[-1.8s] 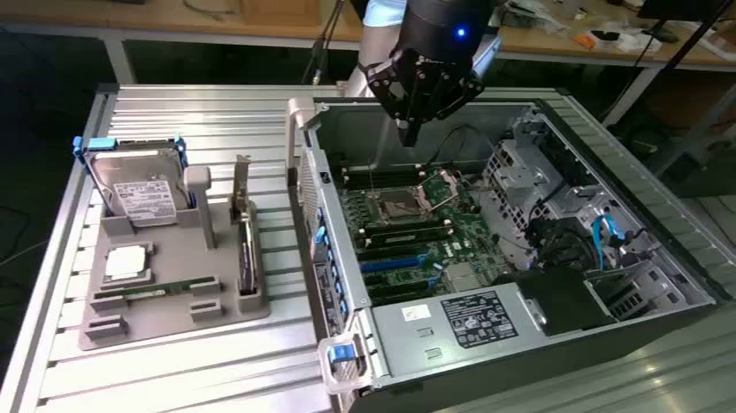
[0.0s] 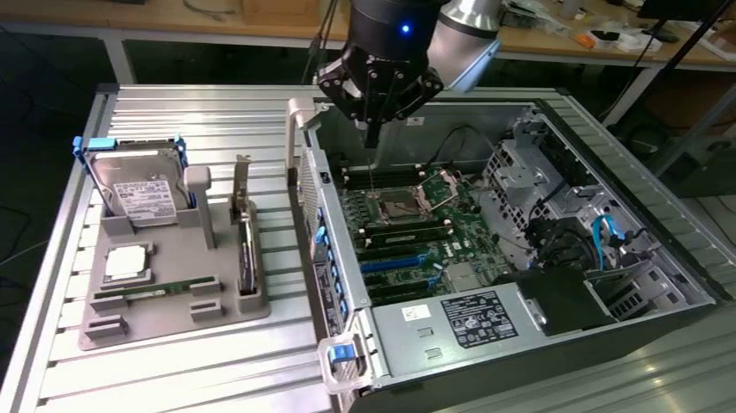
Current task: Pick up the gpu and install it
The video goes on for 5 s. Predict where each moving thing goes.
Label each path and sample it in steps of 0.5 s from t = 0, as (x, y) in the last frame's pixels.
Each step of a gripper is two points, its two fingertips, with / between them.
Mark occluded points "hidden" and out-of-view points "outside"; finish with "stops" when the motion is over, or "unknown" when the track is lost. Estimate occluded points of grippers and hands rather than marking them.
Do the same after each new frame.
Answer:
gripper: (367, 141)/(367, 141) (355, 141)/(354, 141) (338, 142)/(338, 142) (329, 142)/(328, 142) (326, 142)/(325, 142) (311, 144)/(310, 144) (293, 145)/(292, 145) (282, 146)/(281, 146) (277, 147)/(276, 147) (269, 149)/(268, 149) (256, 151)/(255, 151)

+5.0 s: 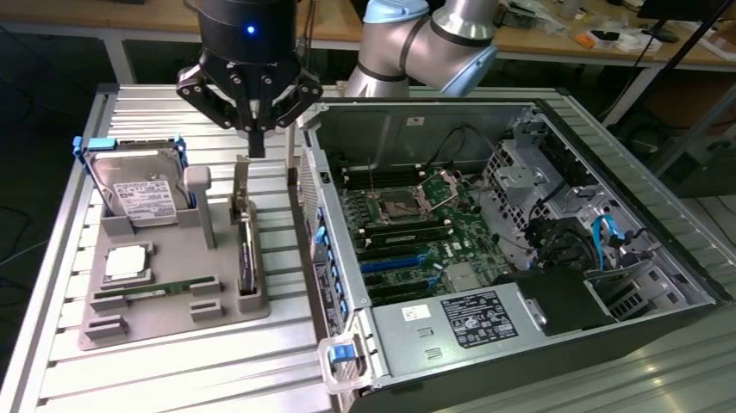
gripper: (256, 151)/(255, 151) (243, 152)/(242, 152) (236, 153)/(234, 153) (248, 152)/(221, 154) (256, 154)/(212, 157) (256, 166)/(213, 168) (257, 179)/(214, 182) (258, 187)/(215, 190) (258, 192)/(216, 195) (258, 187)/(215, 190) (257, 182)/(214, 185)

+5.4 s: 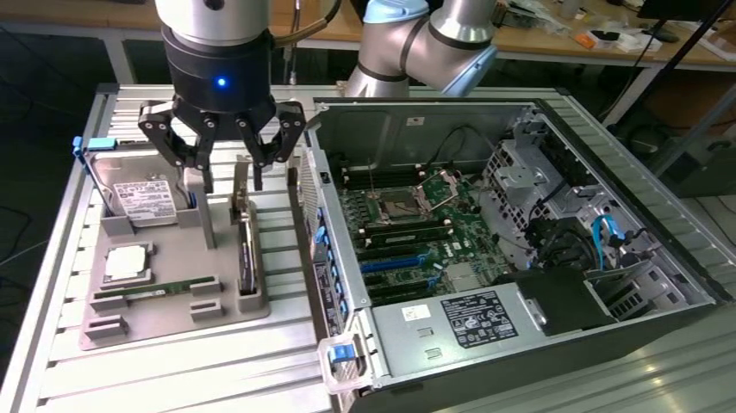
gripper: (257, 182)/(214, 185) (257, 182)/(214, 185) (257, 182)/(214, 185) (259, 185)/(216, 188) (261, 188)/(218, 191) (261, 192)/(220, 196) (261, 198)/(220, 203) (262, 205)/(222, 210) (262, 210)/(223, 216) (262, 216)/(224, 221) (263, 221)/(224, 226)

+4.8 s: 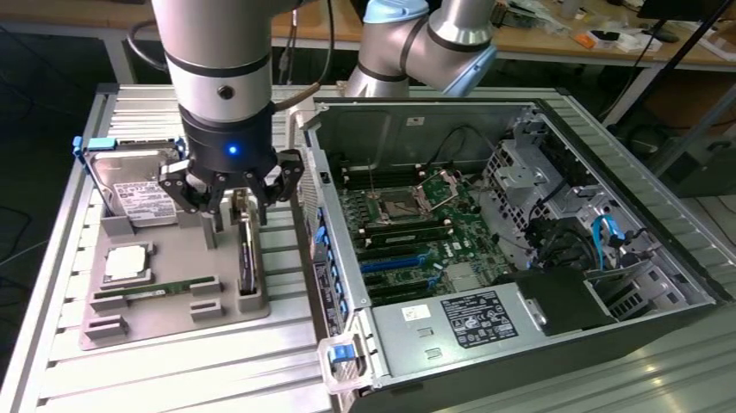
gripper: (263, 219)/(224, 224) (263, 223)/(225, 229) (263, 228)/(226, 234) (264, 233)/(227, 239) stops

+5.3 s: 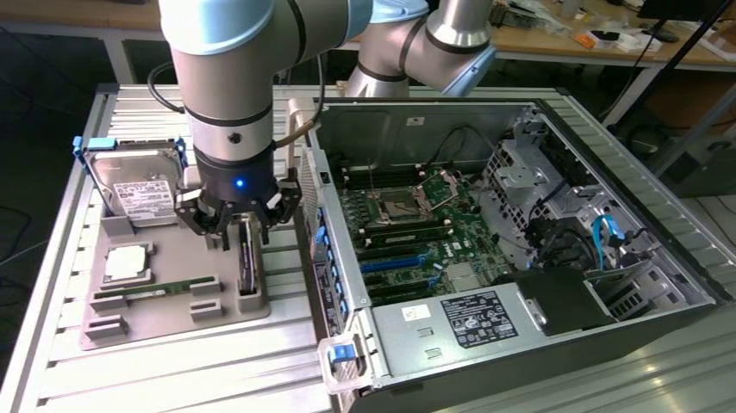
gripper: (265, 237)/(231, 242) (265, 237)/(231, 242) (265, 237)/(231, 242) (255, 239)/(241, 242) (255, 239)/(241, 242) (255, 239)/(242, 241) (255, 234)/(241, 236) (254, 231)/(241, 234) (254, 229)/(240, 231) stops

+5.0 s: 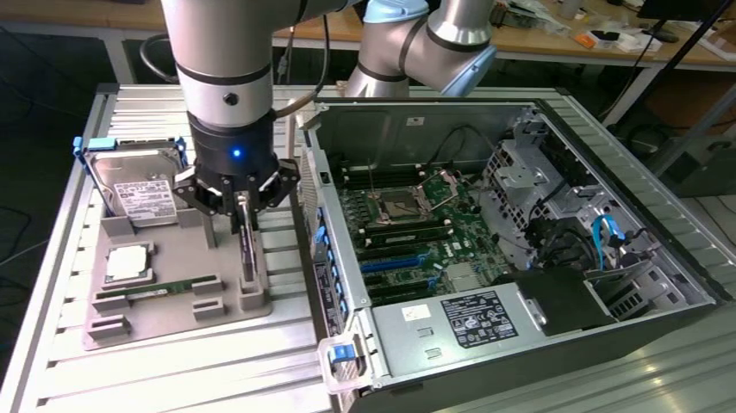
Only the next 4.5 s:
graphics card with metal bracket: (246, 224) (246, 220) (246, 215) (245, 204) (245, 193) (244, 180) (243, 166) (242, 150) (241, 138) (241, 138)
gripper: (254, 224)/(240, 226) (254, 221)/(240, 223) (254, 212)/(239, 214) (253, 204)/(238, 206) (253, 194)/(237, 196) (252, 180)/(236, 182) (252, 164)/(235, 166) (251, 143)/(233, 145) stops

